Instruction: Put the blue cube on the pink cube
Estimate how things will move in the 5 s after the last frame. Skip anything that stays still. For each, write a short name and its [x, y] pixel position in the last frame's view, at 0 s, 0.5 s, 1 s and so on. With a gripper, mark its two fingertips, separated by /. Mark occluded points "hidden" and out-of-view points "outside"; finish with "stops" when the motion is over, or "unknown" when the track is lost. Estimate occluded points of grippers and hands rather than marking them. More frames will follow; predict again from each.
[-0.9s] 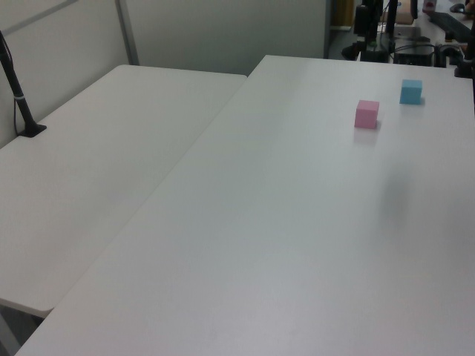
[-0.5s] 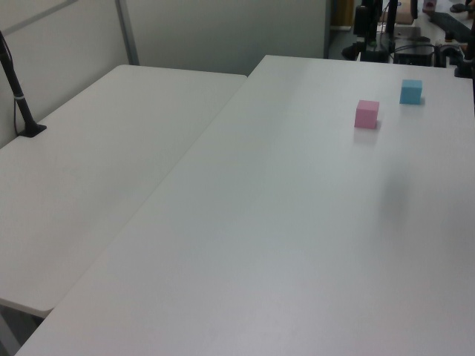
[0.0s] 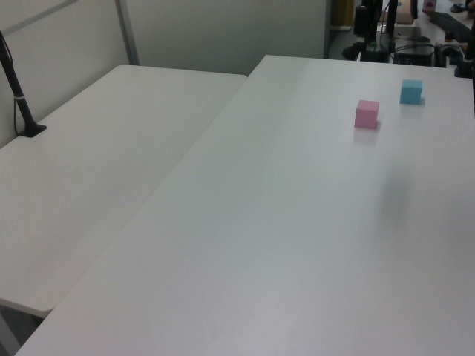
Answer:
blue cube: [411, 92] [411, 92] [411, 92] [411, 92] [411, 92] [411, 92] [411, 92] [411, 92] [412, 81] [394, 65] [376, 75]
gripper: [371, 40]/[361, 53] [371, 39]/[361, 52] [386, 26]/[384, 42] [420, 31]/[419, 49] [425, 51]/[432, 62] [413, 69]/[419, 81] [415, 74]/[419, 88] [411, 84]/[413, 96] [411, 83]/[412, 90] [397, 60]/[395, 64] [376, 74]/[373, 80]

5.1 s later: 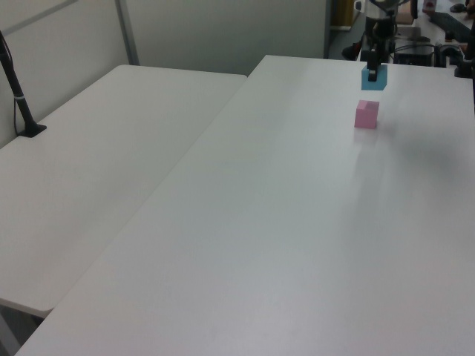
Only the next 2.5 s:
blue cube: [374, 77] [373, 84] [371, 91] [370, 96] stops
gripper: [376, 75]/[373, 82] [375, 81]/[373, 89] [372, 89]/[369, 97] [372, 86]/[368, 99] [376, 78]/[371, 91] [402, 40]/[390, 51]

